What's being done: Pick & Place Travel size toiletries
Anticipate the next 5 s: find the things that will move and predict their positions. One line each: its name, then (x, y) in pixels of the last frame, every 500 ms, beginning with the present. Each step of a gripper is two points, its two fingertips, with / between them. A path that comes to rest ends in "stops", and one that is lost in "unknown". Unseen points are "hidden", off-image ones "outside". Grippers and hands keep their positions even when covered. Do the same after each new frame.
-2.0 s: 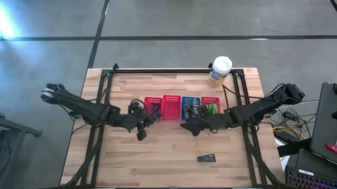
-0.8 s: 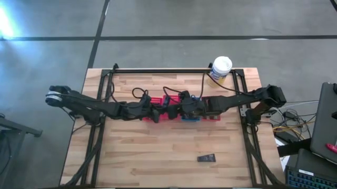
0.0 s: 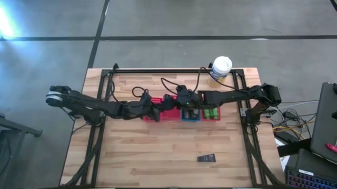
black toiletry tube: (162, 108) (162, 108) (162, 108) (166, 107) (169, 105) (171, 104) stops
robot's left gripper: (165, 104)/(166, 105) (165, 105)/(166, 106) (164, 105)/(167, 107) (158, 112)/(162, 118) (154, 108)/(158, 115) (154, 109)/(158, 116) (154, 109)/(158, 115) (159, 112)/(161, 120) (166, 108)/(167, 117) (175, 100)/(175, 109) (174, 100)/(174, 108)
robot's right gripper: (162, 103)/(168, 102) (162, 101)/(167, 101) (165, 100)/(168, 100) (170, 101)/(172, 101) (168, 104)/(172, 104) (167, 103)/(174, 103) (170, 104)/(177, 103) (184, 113)/(190, 110) (194, 117)/(202, 113) stops

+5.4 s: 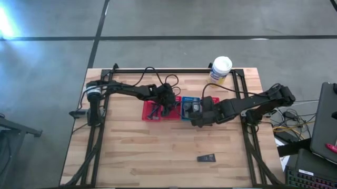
robot's left gripper: (174, 101)/(174, 108) (174, 103)/(174, 105) (173, 101)/(173, 101) (170, 101)/(173, 102) (176, 110)/(177, 114) (176, 129)/(175, 134) (171, 135)/(172, 140) (165, 140)/(165, 146) (164, 138)/(164, 143) (164, 137)/(164, 142) (167, 134)/(166, 140)
robot's right gripper: (196, 114)/(205, 111) (197, 113)/(205, 110) (197, 111)/(205, 108) (196, 111)/(205, 108) (198, 117)/(207, 113) (212, 145)/(217, 138) (215, 167)/(216, 157) (208, 166)/(208, 155) (207, 165)/(206, 155) (208, 165)/(208, 155) (206, 162)/(206, 158)

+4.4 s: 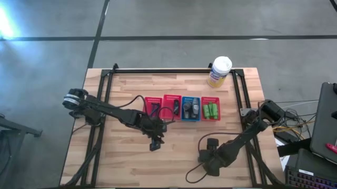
black toiletry tube: (206, 158) (206, 158) (200, 142) (194, 134) (193, 133) (193, 133) (193, 133) (193, 133) (192, 133) (192, 135) (192, 136)
robot's left gripper: (164, 137)/(164, 142) (166, 135)/(166, 140) (178, 130)/(175, 136) (189, 127)/(186, 132) (192, 129)/(188, 135) (195, 128)/(190, 136) (196, 132)/(192, 138) (196, 133)/(193, 137) (191, 130)/(190, 132) (186, 129)/(186, 131) (190, 130)/(193, 137)
robot's right gripper: (208, 163)/(208, 153) (207, 164)/(207, 159) (201, 147)/(201, 145) (197, 138)/(198, 136) (197, 138)/(197, 136) (197, 138)/(198, 136) (197, 138)/(198, 137) (197, 139)/(198, 136) (197, 139)/(198, 135) (206, 134)/(210, 128) (220, 133)/(227, 128)

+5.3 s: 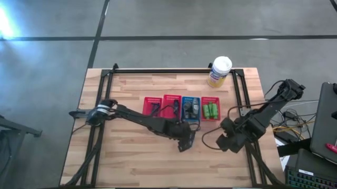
black toiletry tube: (192, 137) (190, 135) (188, 134) (186, 137) (185, 138) (185, 139) (184, 126) (171, 102) (171, 107) stops
robot's left gripper: (185, 131)/(188, 139) (190, 133)/(194, 139) (179, 131)/(183, 136) (179, 134)/(180, 139) (178, 136)/(179, 141) (181, 139)/(181, 140) (179, 128)/(180, 129) (171, 104)/(172, 104) (169, 104)/(172, 104) (165, 104)/(167, 108) (164, 96)/(164, 98)
robot's right gripper: (219, 139)/(224, 133) (219, 137)/(226, 132) (219, 138)/(227, 131) (209, 145)/(214, 137) (199, 148)/(201, 137) (197, 148)/(198, 138) (195, 144)/(197, 132) (195, 138)/(199, 128) (195, 138)/(199, 129) (204, 143)/(207, 131) (187, 128)/(188, 117)

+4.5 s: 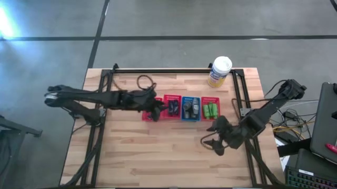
robot's left gripper: (165, 104)/(167, 108) (164, 96)/(164, 98) (132, 54)/(134, 56) (114, 47)/(117, 50) (111, 45)/(114, 48) (106, 59)/(110, 61) (92, 65)/(96, 65) (99, 72)/(103, 72) stops
robot's right gripper: (204, 143)/(207, 131) (187, 128)/(188, 117) (202, 81)/(207, 70) (227, 70)/(237, 62) (238, 75)/(247, 68) (231, 83)/(240, 75) (221, 94)/(229, 87) (217, 97)/(225, 90) (231, 77)/(241, 76) (263, 71)/(272, 78) (262, 71)/(272, 78)

